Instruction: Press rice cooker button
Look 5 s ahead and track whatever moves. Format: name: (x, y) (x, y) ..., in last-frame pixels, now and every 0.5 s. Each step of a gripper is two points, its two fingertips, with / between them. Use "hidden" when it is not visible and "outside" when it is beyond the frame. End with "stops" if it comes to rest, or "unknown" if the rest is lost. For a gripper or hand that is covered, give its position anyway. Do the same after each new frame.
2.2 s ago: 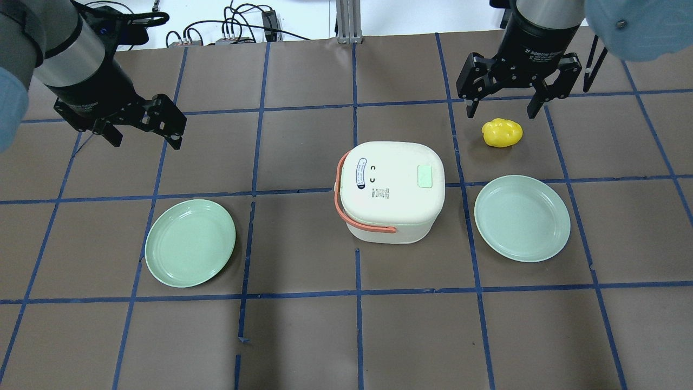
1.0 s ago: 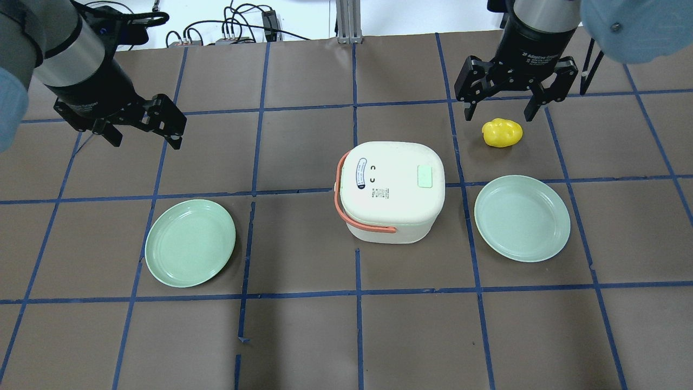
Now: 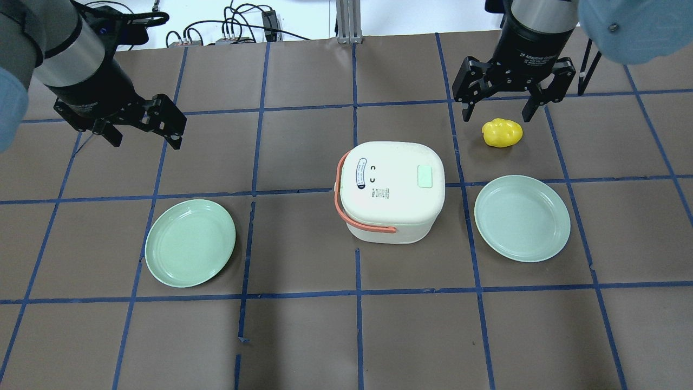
robot's right gripper: (467, 117)/(522, 118) (466, 117)/(522, 118) (463, 114)/(519, 116) (446, 114)/(503, 118) (438, 115)/(494, 119) (419, 123)/(474, 128) (408, 147)/(446, 153) (420, 154)/(421, 154) (420, 157)/(421, 157) (421, 169)/(421, 169) (420, 170)/(420, 170)

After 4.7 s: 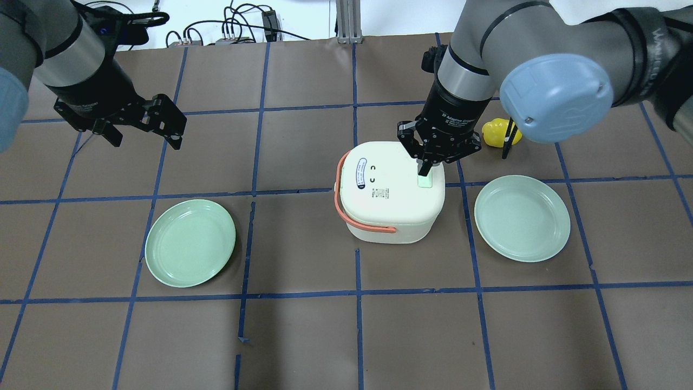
robot's right gripper: (421, 171)/(421, 171) (419, 168)/(420, 168) (421, 173)/(422, 173) (421, 172)/(422, 172) (426, 174)/(427, 174) (426, 176)/(427, 176) (425, 178)/(425, 178) (424, 178)/(425, 179) (424, 179)/(425, 179) (424, 173)/(426, 174) (423, 135)/(457, 139)

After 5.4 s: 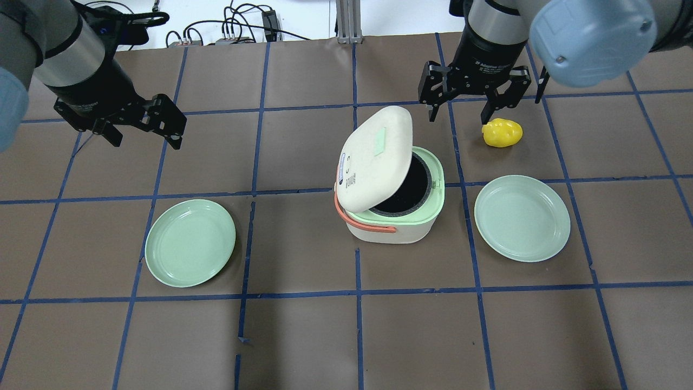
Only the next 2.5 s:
white rice cooker lid: (375, 159) (346, 153) stops
robot's right gripper: (433, 117)/(481, 120) (452, 109)/(505, 110) (457, 108)/(510, 110) (467, 108)/(521, 110) (473, 114)/(528, 114) (473, 118)/(528, 119)

